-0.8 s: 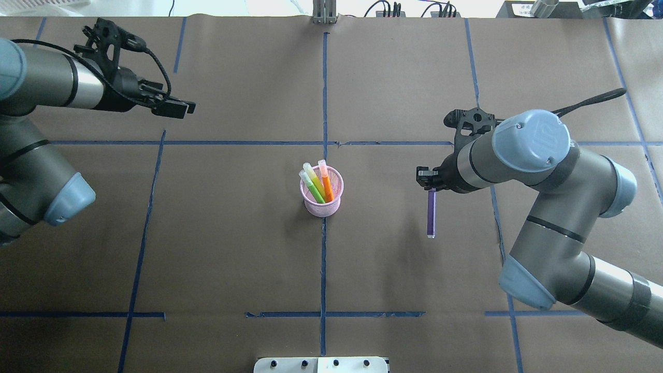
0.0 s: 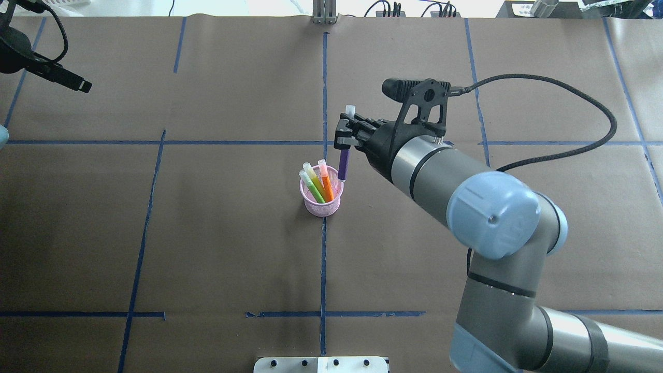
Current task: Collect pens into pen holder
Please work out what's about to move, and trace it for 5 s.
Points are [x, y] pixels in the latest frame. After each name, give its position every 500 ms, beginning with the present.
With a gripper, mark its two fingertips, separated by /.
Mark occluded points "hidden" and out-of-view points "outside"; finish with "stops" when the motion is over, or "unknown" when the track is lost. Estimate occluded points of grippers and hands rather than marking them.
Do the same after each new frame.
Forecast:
purple pen: [345, 145] [340, 161] [321, 159] [321, 167] hidden [322, 188] stops
robot's left gripper: [53, 72]/[87, 89] [12, 78]/[47, 94] outside/[28, 104] outside/[27, 104] outside/[25, 104] outside outside outside outside outside outside
robot's right gripper: [342, 120]/[351, 119] [332, 139]/[341, 137] [316, 135]/[325, 133] [315, 141]/[323, 139] [297, 147]/[329, 138] [332, 143]/[375, 132] [456, 100]/[499, 93] [619, 110]/[662, 106] outside outside outside

